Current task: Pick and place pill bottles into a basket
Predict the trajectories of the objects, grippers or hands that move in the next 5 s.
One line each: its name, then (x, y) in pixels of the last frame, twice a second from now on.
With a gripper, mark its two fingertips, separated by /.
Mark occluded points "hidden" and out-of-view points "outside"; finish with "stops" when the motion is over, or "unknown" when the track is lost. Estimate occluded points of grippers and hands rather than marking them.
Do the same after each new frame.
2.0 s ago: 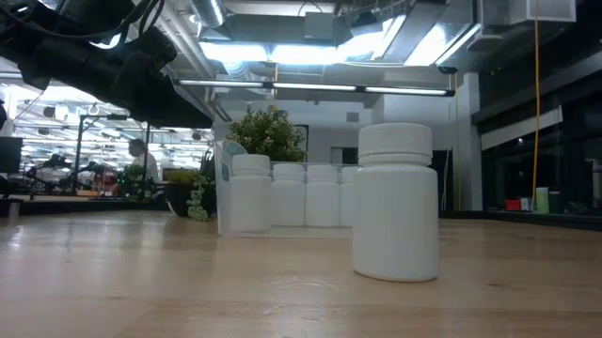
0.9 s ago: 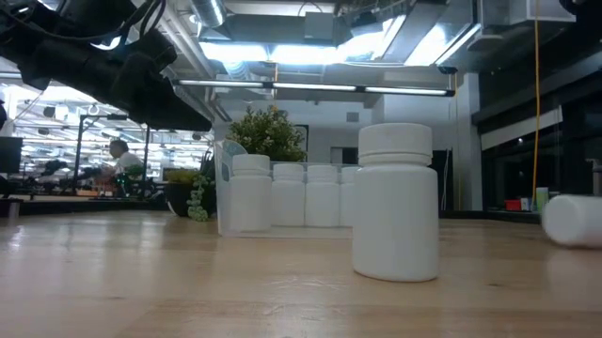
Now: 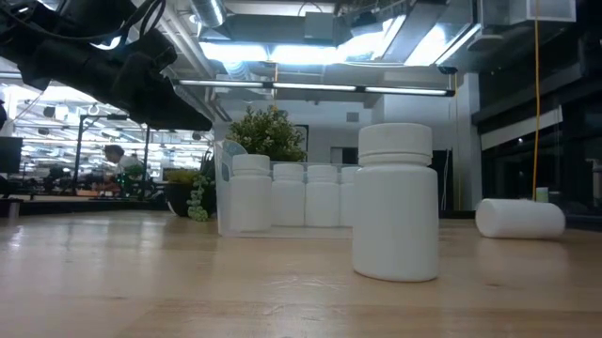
white pill bottle: (520, 219) (500, 217) (497, 217) (498, 217) (505, 217) (526, 219) (552, 222) (557, 222) (551, 222) (538, 186) (503, 127)
robot's right gripper: outside outside outside/(598, 185) (527, 171)/(513, 165) (507, 155)/(490, 155) (558, 199)/(527, 195) (589, 201)/(542, 202) outside/(563, 234) outside/(564, 245) outside/(578, 237) (542, 141)/(521, 142)

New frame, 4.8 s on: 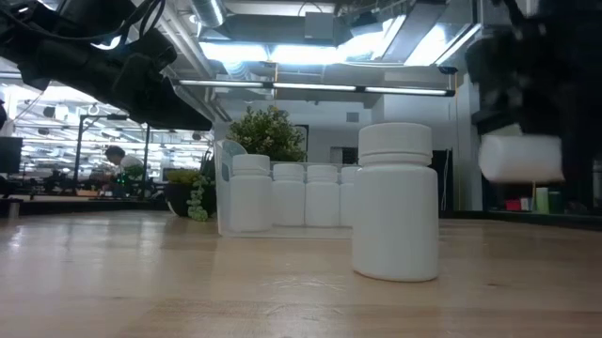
white pill bottle: (529, 159) (464, 79) (397, 70) (354, 52) (323, 26) (313, 20) (311, 17) (306, 12) (303, 12) (304, 13) (291, 5)
robot's left gripper: (212, 127)/(211, 126) (212, 127)/(211, 126) (212, 127)/(211, 126) (215, 120)/(215, 118) (225, 67)/(223, 61) (230, 51)/(223, 31) (273, 17)/outside (295, 16)/outside (310, 25)/outside (315, 23)/outside (311, 14)/outside
robot's right gripper: (577, 189)/(549, 187) (490, 82)/(477, 87) (426, 105)/(413, 98) (375, 75)/(361, 62) (332, 40)/(317, 23) (327, 35)/(312, 18) (328, 32)/(311, 15) (321, 25)/(304, 8) (318, 25)/(301, 7) (318, 24)/(301, 6) (320, 22)/outside

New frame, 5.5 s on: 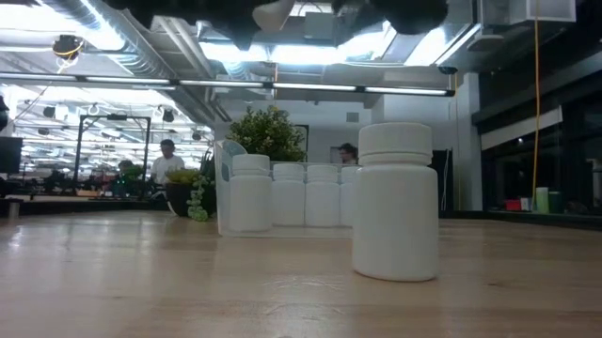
white pill bottle: (277, 6) (272, 2) (268, 15) (292, 11) (303, 10) (305, 10) (305, 9) (305, 8) (306, 10) (311, 17) (326, 46)
robot's left gripper: (287, 14)/outside (283, 10)/outside (277, 30)/(271, 16) (298, 19)/(294, 6) (315, 24)/(313, 12) (315, 20)/(313, 8) (315, 17)/(312, 6) (315, 14)/(313, 4) (315, 22)/(312, 12) (311, 23)/(306, 7) (259, 21)/(252, 12)
robot's right gripper: (349, 35)/(335, 10) (389, 64)/(383, 51) (407, 79)/(407, 79) (383, 8)/(382, 10) outside outside/(318, 16) outside/(313, 1) outside/(301, 4) outside outside outside/(318, 3)

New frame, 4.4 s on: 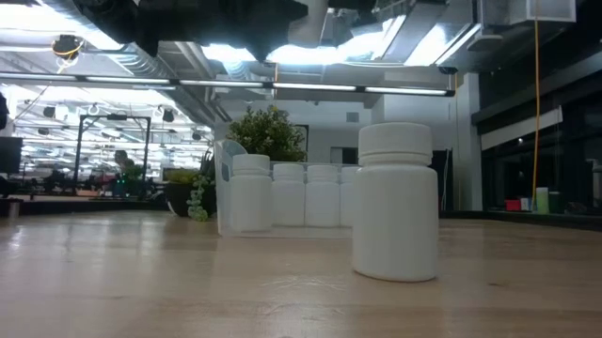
white pill bottle: (309, 13) (324, 42) (335, 82) (335, 151) (335, 185) (337, 192) (341, 195) stops
robot's left gripper: (313, 26)/(308, 11) (266, 18)/(256, 5) (241, 47)/(241, 47) (233, 65)/(233, 65) (231, 70)/(231, 70) (231, 70)/(231, 70) (231, 70)/(231, 70) (231, 70)/(231, 70) (229, 67)/(225, 64) (233, 69)/(221, 55) (277, 27)/(267, 1)
robot's right gripper: outside/(307, 2) outside/(316, 3) (331, 47)/(327, 59) (329, 120)/(325, 125) (331, 168)/(326, 169) (330, 173)/(326, 172) (331, 174)/(326, 172) (327, 168)/(322, 166) (366, 60)/(357, 68) (441, 67)/(440, 67) (454, 83)/(453, 83)

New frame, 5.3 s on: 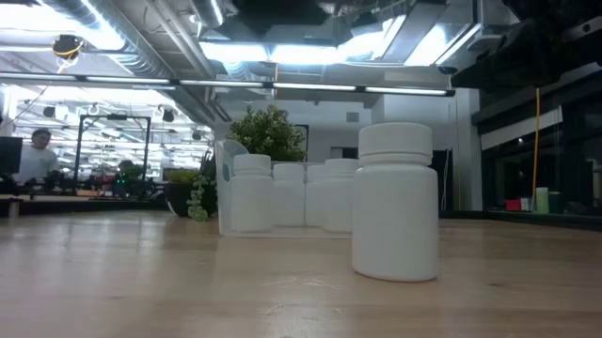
white pill bottle: (395, 203) (395, 203) (395, 203) (392, 203) (391, 203) (362, 164) (314, 88) (313, 76) (312, 106) (309, 134) (310, 168)
robot's left gripper: (322, 21)/outside (402, 10)/outside (406, 91)/(422, 65) (396, 157)/(407, 148) (395, 162)/(403, 156) (368, 156)/(360, 152) (324, 43)/(307, 21) (321, 60)/(313, 47) (320, 83)/(315, 74) (311, 127)/(307, 123) (312, 152)/(309, 150)

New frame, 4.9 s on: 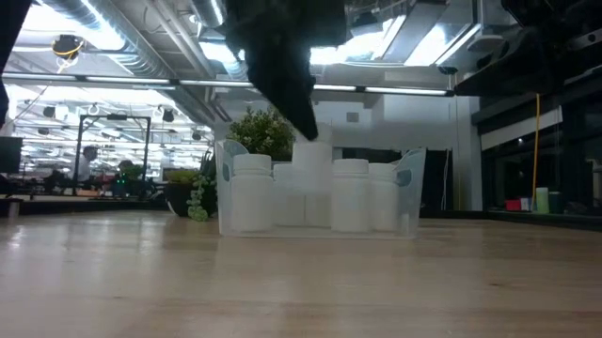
white pill bottle: (312, 160) (304, 188) (303, 194) stops
robot's left gripper: (316, 138)/(314, 136) (309, 164)/(306, 162) (307, 165)/(306, 162) (294, 138)/(288, 132) (241, 73)/(240, 72) (190, 96)/(190, 96) (165, 93)/(165, 93) (162, 83)/(162, 83) (164, 85)/(164, 85) (166, 92)/(166, 92) (165, 95)/(165, 95)
robot's right gripper: (458, 92)/(456, 93) (458, 92)/(456, 93) (458, 92)/(456, 93) (458, 92)/(456, 93) (463, 99)/(461, 100) (445, 111)/(445, 111) (438, 68)/(438, 68) (470, 69)/(470, 69) (471, 70)/(471, 70) (472, 75)/(470, 76) (472, 75)/(470, 76)

